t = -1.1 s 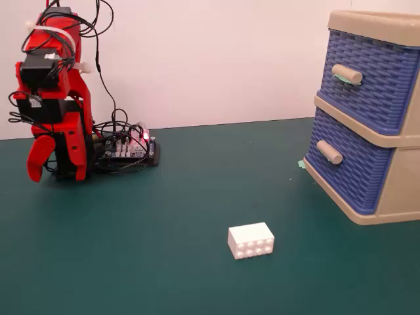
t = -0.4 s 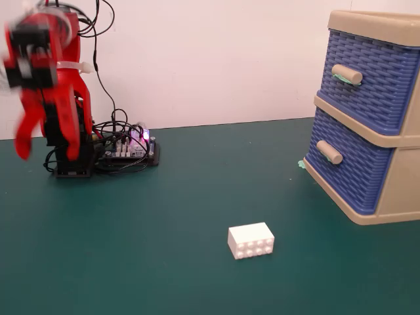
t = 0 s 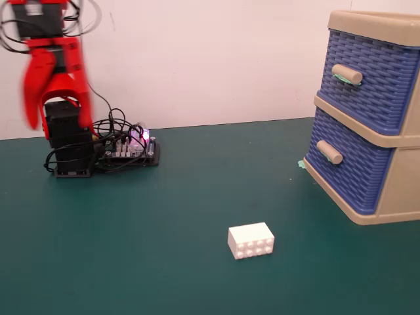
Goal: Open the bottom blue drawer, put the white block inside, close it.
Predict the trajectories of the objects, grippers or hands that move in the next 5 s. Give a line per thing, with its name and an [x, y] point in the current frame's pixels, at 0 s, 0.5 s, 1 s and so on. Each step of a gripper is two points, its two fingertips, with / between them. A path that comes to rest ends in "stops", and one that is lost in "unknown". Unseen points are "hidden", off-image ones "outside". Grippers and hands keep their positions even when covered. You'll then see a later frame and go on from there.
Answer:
blue woven drawer: [367, 156] [367, 156] [367, 156] [367, 156] [355, 156] [334, 158] [330, 158] stops
gripper: [53, 138]/[90, 133] [226, 174]/[242, 150] [337, 152]/[337, 124] [346, 153]/[346, 133] [344, 153]/[345, 147] [273, 147]/[273, 146] [248, 132]/[260, 106] [238, 130]/[260, 124] [246, 217]/[266, 228] [259, 237]/[279, 251] [264, 246]/[278, 258]

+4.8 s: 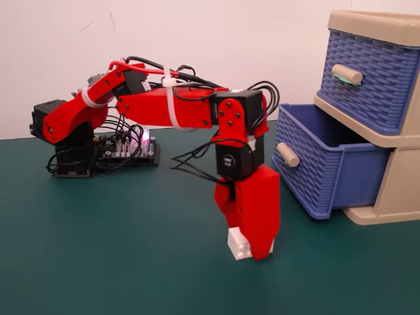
white block: [251, 241] [242, 239] [258, 120] [291, 66] hidden hidden hidden hidden hidden hidden hidden
blue woven drawer: [330, 158] [330, 158] [330, 158] [330, 158] [330, 158] [330, 158] [335, 158] [344, 157] [363, 156] [367, 156] [367, 156]
gripper: [262, 240]/[282, 255] [260, 246]/[271, 255] [273, 109]/[289, 102] [320, 63]/[331, 49] [340, 90]/[350, 77] [328, 92]/[349, 66] [264, 107]/[288, 91] [291, 145]/[313, 129] [341, 149]/[359, 127] [263, 95]/[292, 75] [55, 149]/[93, 146]

